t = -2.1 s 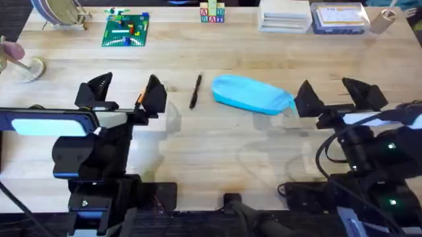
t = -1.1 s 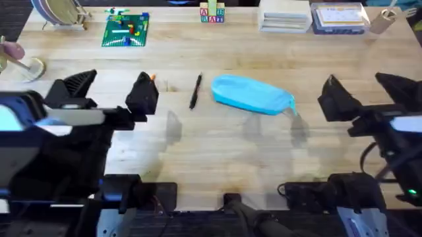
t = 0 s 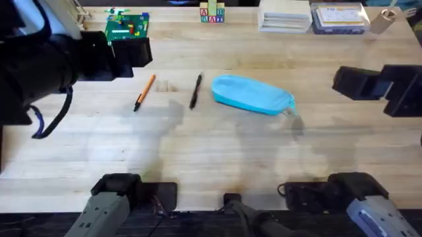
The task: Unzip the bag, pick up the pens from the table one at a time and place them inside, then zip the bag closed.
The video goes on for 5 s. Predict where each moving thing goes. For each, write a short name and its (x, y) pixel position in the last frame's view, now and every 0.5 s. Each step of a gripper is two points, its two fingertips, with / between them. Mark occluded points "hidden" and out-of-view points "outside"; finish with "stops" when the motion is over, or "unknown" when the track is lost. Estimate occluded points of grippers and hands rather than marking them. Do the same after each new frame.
robot's left gripper: (91, 48)/(137, 47) (106, 58)/(147, 57) (106, 58)/(147, 57) (106, 58)/(147, 57) (129, 49)/(166, 64) (142, 39)/(175, 64) (176, 36)/(194, 73) (199, 31)/(208, 67) (207, 34)/(212, 66) (219, 50)/(222, 77) (224, 61)/(226, 86)
robot's right gripper: (341, 71)/(387, 73) (331, 75)/(374, 77) stops

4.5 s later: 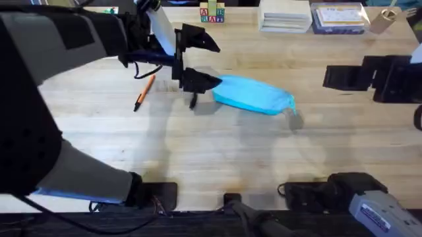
robot's left gripper: (219, 50)/(222, 77) (224, 61)/(226, 86) (225, 65)/(228, 90) (223, 66)/(226, 91) (223, 70)/(226, 94) (222, 70)/(226, 94) (224, 82)/(224, 82) stops
robot's right gripper: (330, 75)/(373, 77) (330, 75)/(373, 77) (330, 75)/(373, 77) (330, 75)/(373, 77) (330, 75)/(373, 77) (330, 75)/(373, 77) (330, 75)/(373, 77) (330, 79)/(373, 81) (320, 89)/(359, 78) (317, 101)/(351, 81) (312, 99)/(340, 80)

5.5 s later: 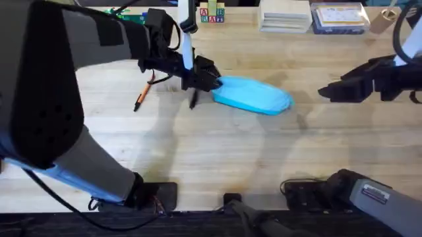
robot's right gripper: (320, 88)/(341, 75) (318, 94)/(336, 77) (311, 98)/(324, 85) (299, 99)/(308, 87) (293, 101)/(301, 89) (289, 106)/(296, 93) (288, 105)/(295, 92) (284, 109)/(291, 97) (289, 106)/(295, 97) (287, 106)/(292, 97) (289, 103)/(291, 100)

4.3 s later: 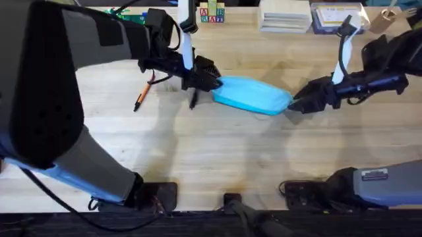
robot's right gripper: (288, 106)/(294, 97) (287, 106)/(292, 98) (289, 102)/(289, 102) (292, 103)/(292, 103) (306, 84)/(306, 84) (282, 90)/(282, 90) (257, 89)/(257, 89) (253, 105)/(260, 75) (262, 104)/(275, 75) (286, 118)/(304, 91) (300, 112)/(323, 89)

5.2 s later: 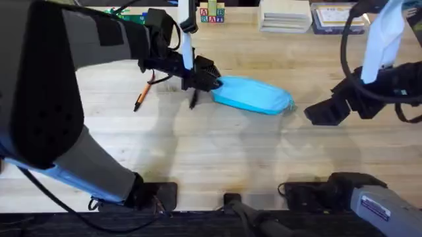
robot's right gripper: (306, 109)/(331, 89) (312, 105)/(341, 91) (317, 103)/(346, 89) (314, 98)/(337, 86) (305, 101)/(321, 87) (297, 104)/(309, 89) (288, 106)/(299, 91) (285, 108)/(294, 93) (283, 106)/(292, 92) (282, 108)/(290, 94) (283, 106)/(289, 96)

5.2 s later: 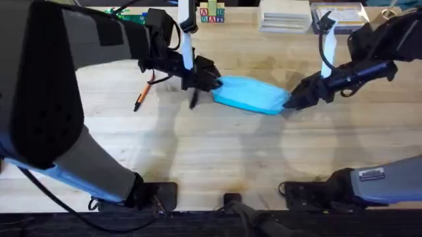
robot's right gripper: (283, 104)/(288, 97) (285, 103)/(287, 99) (286, 103)/(287, 103) (290, 103)/(290, 103) (304, 93)/(304, 93) (300, 92)/(300, 92) (297, 87)/(297, 87) (295, 80)/(295, 80) (286, 79)/(286, 79) (262, 77)/(262, 77) (237, 76)/(237, 76)

